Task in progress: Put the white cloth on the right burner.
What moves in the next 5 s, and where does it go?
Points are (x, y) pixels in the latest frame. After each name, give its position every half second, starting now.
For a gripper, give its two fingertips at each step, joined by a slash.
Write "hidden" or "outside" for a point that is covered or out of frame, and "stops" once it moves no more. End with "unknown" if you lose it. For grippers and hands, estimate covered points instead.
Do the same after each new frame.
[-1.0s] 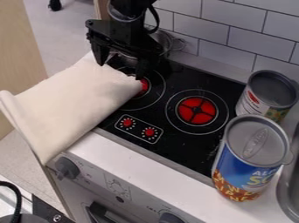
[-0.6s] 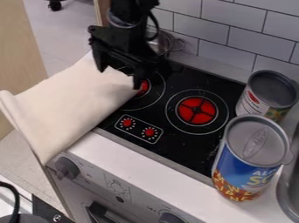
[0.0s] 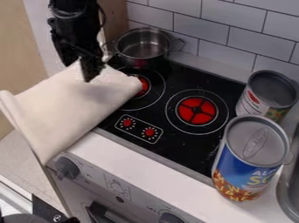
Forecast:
white cloth: (67, 103) (67, 103) (67, 103) (82, 105) (100, 109) (121, 117) (137, 125) (152, 128) (163, 124) (173, 118) (181, 110)
black robot gripper: (67, 66)/(87, 81) (65, 85)/(71, 90) (67, 99)/(71, 101) (85, 100)/(88, 102) (104, 104)/(107, 106) (124, 110)/(127, 112) (141, 118)/(145, 120) (155, 120)/(160, 121) (171, 115)/(175, 116) (183, 108)/(187, 109) (194, 97)/(199, 98)

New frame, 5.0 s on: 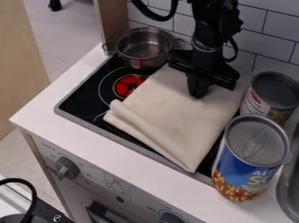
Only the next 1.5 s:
black robot gripper: (194, 97)/(199, 98) (184, 87)/(193, 89) (174, 77)/(186, 79) (166, 69)/(181, 72)

